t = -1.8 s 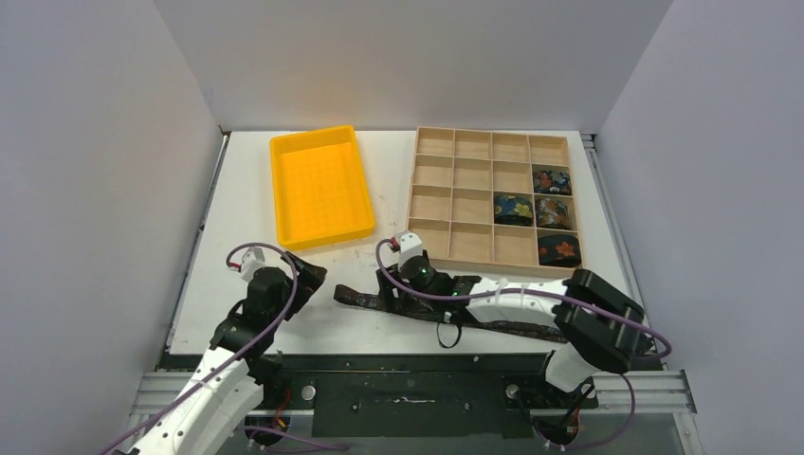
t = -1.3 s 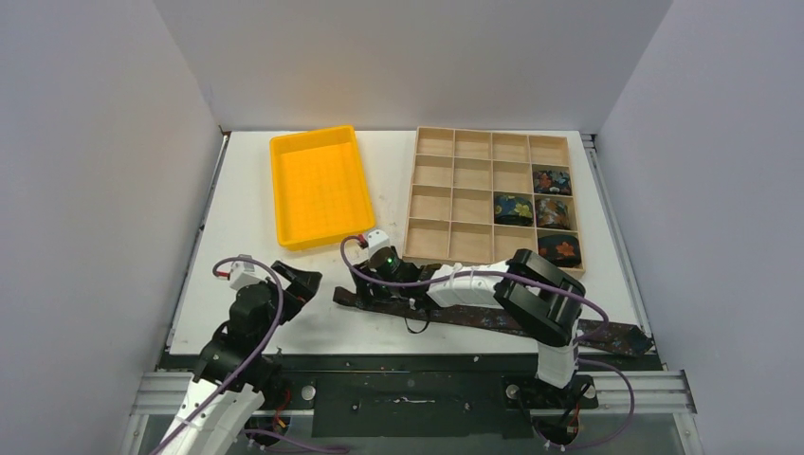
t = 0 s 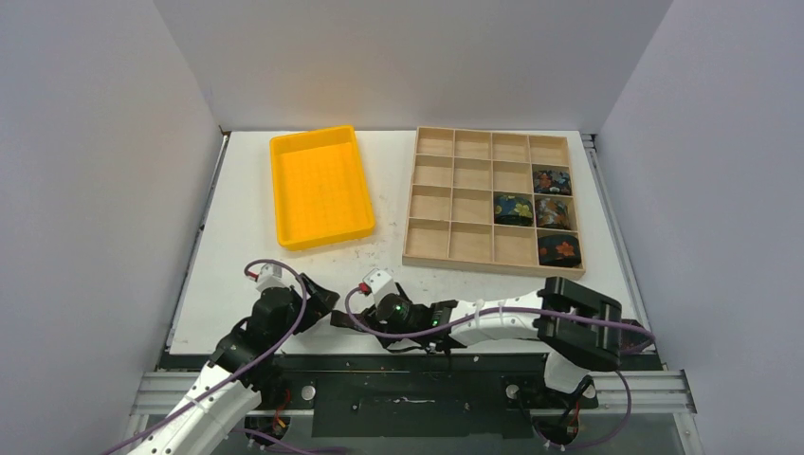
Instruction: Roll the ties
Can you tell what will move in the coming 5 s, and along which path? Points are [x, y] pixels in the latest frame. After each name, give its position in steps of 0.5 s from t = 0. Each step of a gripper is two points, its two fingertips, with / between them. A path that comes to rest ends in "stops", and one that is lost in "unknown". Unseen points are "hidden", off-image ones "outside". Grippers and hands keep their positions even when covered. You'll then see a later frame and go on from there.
robot's left gripper: [315, 310]/[336, 295] [311, 308]/[333, 293] [311, 310]/[333, 294] [311, 310]/[333, 295] [311, 310]/[333, 295] [311, 310]/[333, 295] [311, 310]/[333, 295] [312, 310]/[333, 295] [314, 302]/[331, 290] [353, 305]/[354, 304] [340, 310]/[341, 309]
robot's right gripper: [376, 328]/[392, 313] [376, 327]/[392, 312] [375, 330]/[391, 314] [375, 327]/[390, 314] [383, 328]/[388, 323] [386, 324]/[389, 321] [387, 310]/[390, 308] [383, 315]/[386, 312] [379, 315]/[400, 298] [418, 310]/[431, 304] [418, 307]/[431, 302]

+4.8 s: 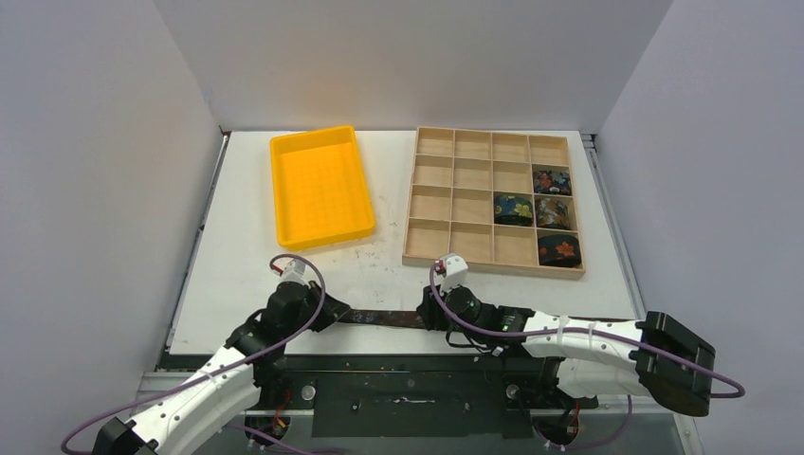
robot's left gripper: [347, 307]/[348, 306] [330, 310]/[331, 309] [326, 307]/[331, 303] [321, 302]/[335, 289] [318, 303]/[334, 289] [318, 305]/[334, 291] [318, 308]/[334, 294] [314, 311]/[337, 293] [313, 313]/[334, 293] [310, 315]/[327, 298] [309, 313]/[326, 297]
robot's right gripper: [418, 308]/[431, 303] [422, 301]/[438, 296] [441, 300]/[462, 298] [447, 312]/[474, 315] [450, 318]/[480, 323] [443, 335]/[479, 334] [453, 312]/[488, 318] [448, 304]/[483, 305] [392, 292]/[422, 284] [362, 294]/[384, 281] [366, 310]/[383, 295]

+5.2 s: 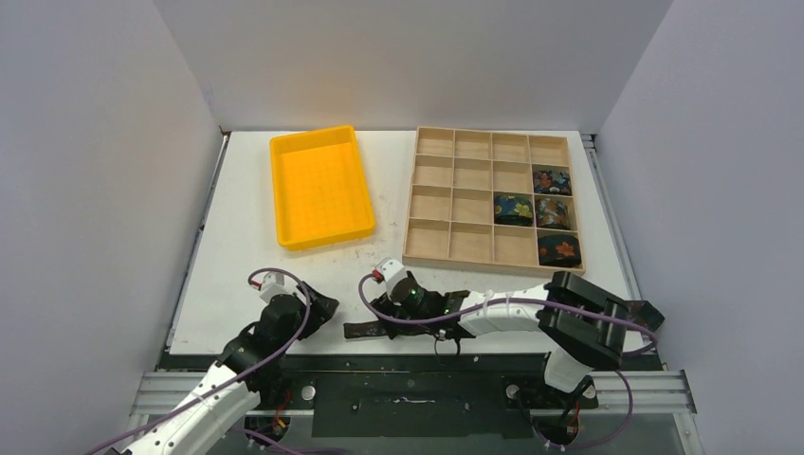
robot's left gripper: [318, 316]/[335, 303] [348, 316]/[349, 315] [348, 325]/[350, 325] [343, 315]/[344, 314] [348, 317]/[349, 316] [349, 323]/[350, 323] [344, 323]/[345, 322] stops
robot's right gripper: [381, 320]/[401, 302] [392, 303]/[410, 292] [390, 318]/[408, 307] [375, 318]/[391, 308] [369, 326]/[379, 319] [372, 324]/[380, 320] [373, 322]/[381, 317] [363, 316]/[372, 311] [360, 321]/[363, 320] stops

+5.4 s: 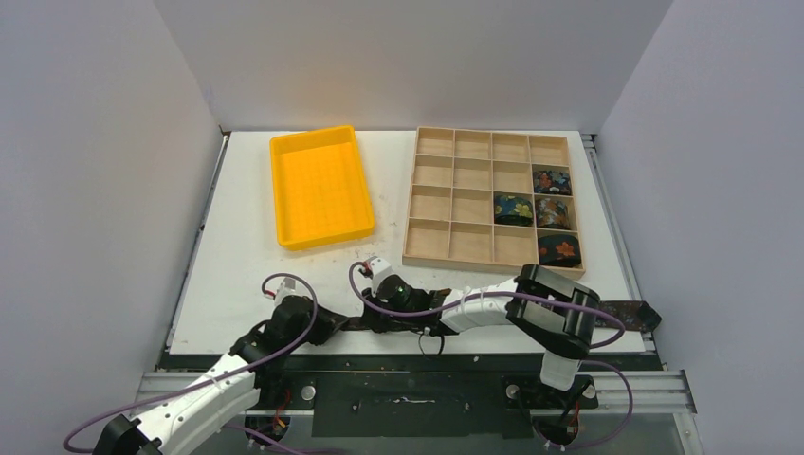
robot's left gripper: [344, 321]/[345, 319] [326, 325]/[337, 314] [317, 324]/[338, 302] [316, 326]/[338, 304] [322, 321]/[344, 302] [340, 322]/[352, 313] [345, 321]/[355, 314] [348, 318]/[356, 314] [350, 318]/[352, 318] [347, 314]/[349, 314] [344, 303]/[346, 303]
robot's right gripper: [363, 320]/[365, 318] [367, 311]/[370, 310] [363, 323]/[365, 321] [384, 318]/[387, 316] [405, 313]/[407, 312] [376, 313]/[379, 312] [378, 319]/[380, 317] [377, 317]/[379, 316] [377, 317]/[379, 315] [368, 313]/[371, 311] [348, 308]/[350, 307]

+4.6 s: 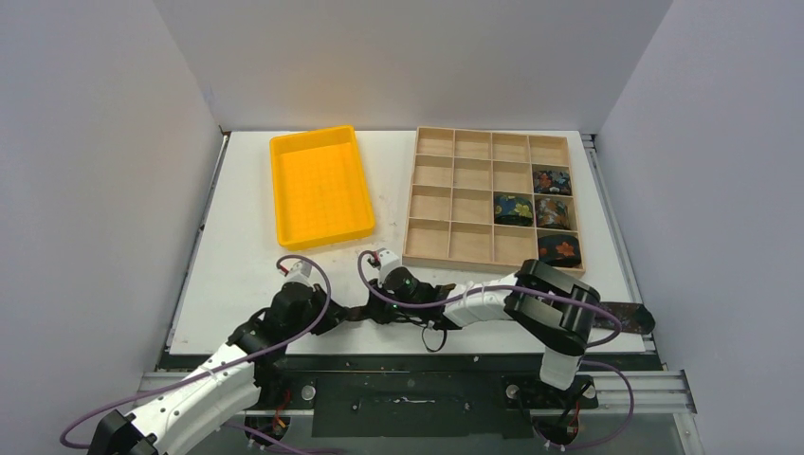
robot's left gripper: [347, 313]/[349, 313] [343, 303]/[345, 302] [339, 298]/[341, 297] [341, 296]/[343, 296] [337, 293]/[339, 292] [348, 292]/[350, 292] [370, 286]/[372, 287] [384, 291]/[386, 292] [391, 296]/[394, 296] [390, 295]/[403, 298] [389, 287]/[405, 289]
robot's right gripper: [365, 312]/[367, 311] [346, 309]/[348, 308] [341, 308]/[343, 308] [342, 305]/[344, 305] [360, 289]/[363, 289] [416, 270]/[419, 270] [436, 288]/[439, 287] [440, 289]/[443, 288] stops

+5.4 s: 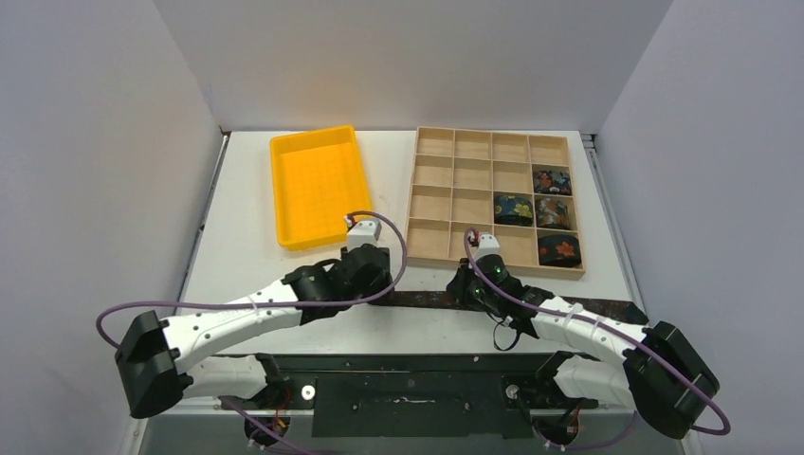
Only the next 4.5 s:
robot's left gripper: [371, 277]/[389, 278] [325, 286]/[350, 280] [340, 289]/[354, 278] [348, 291]/[361, 280] [356, 296]/[370, 285] [370, 292]/[382, 283] [374, 294]/[382, 287] [376, 298]/[378, 297] [376, 301]/[378, 300] [370, 303]/[372, 302]
robot's right gripper: [448, 287]/[451, 287] [430, 285]/[445, 283] [382, 285]/[386, 284] [382, 292]/[385, 291] [389, 296]/[392, 295] [390, 296]/[393, 295] [391, 295]/[394, 295] [392, 296]/[395, 295] [397, 292]/[404, 291] [384, 294]/[388, 292]

